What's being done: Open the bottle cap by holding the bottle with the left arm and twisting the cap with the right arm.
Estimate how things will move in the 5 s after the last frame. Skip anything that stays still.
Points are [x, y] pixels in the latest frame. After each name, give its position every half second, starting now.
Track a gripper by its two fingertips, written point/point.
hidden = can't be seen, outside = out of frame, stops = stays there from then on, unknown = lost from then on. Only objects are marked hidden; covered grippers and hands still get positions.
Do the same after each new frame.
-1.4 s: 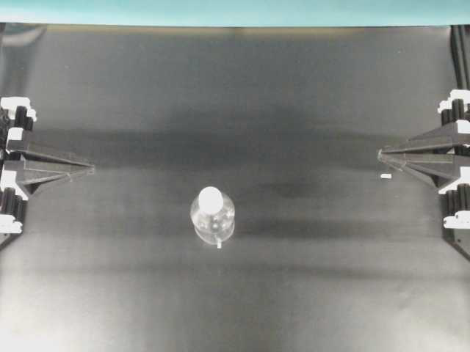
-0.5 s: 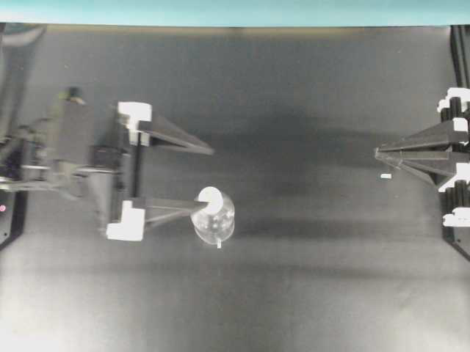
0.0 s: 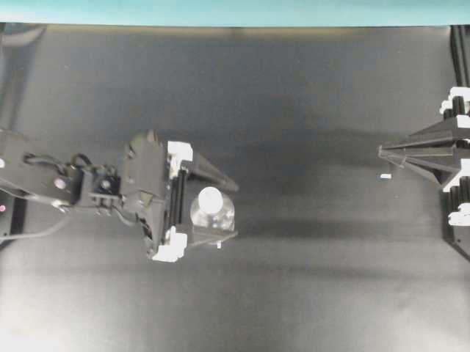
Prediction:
robot's left gripper: [247, 174]/[243, 230] [236, 195]/[233, 243] [231, 201]/[230, 245] [232, 205]/[231, 243] stops
robot's right gripper: [388, 154]/[388, 147] [386, 153]/[386, 146] [385, 155]/[385, 148] [361, 191]/[361, 185] [297, 215]/[316, 175] [210, 206]/[253, 176] [190, 212]/[232, 184] [200, 208]/[222, 192] [201, 212]/[209, 186] [210, 214]/[204, 187] [219, 213]/[210, 187]

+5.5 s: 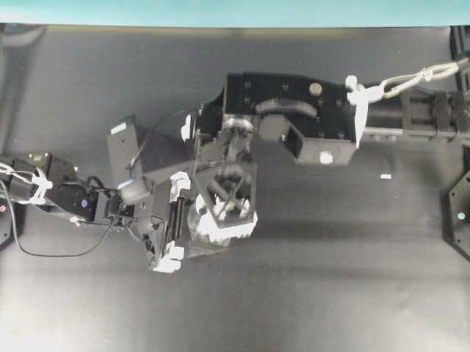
robot's right gripper: [220, 225]/[207, 176] [206, 240]/[218, 186] [196, 221]/[238, 185] [191, 222]/[230, 191] [199, 216]/[221, 198] [205, 220]/[216, 195] [214, 223]/[208, 196] [225, 225]/[211, 201] [226, 226]/[212, 202] [221, 241]/[201, 191] [252, 235]/[240, 178]

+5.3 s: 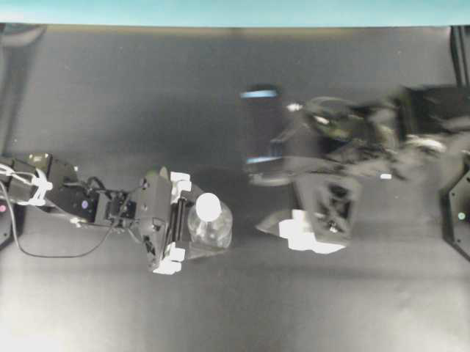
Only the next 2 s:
robot's left gripper: [230, 211]/[227, 249] [230, 208]/[228, 251] [233, 208]/[232, 250] [233, 207]/[231, 250] [238, 204]/[236, 248]
robot's right gripper: [266, 232]/[262, 174] [313, 247]/[306, 188] [361, 238]/[351, 180] [385, 210]/[380, 156] [393, 209]/[389, 157]

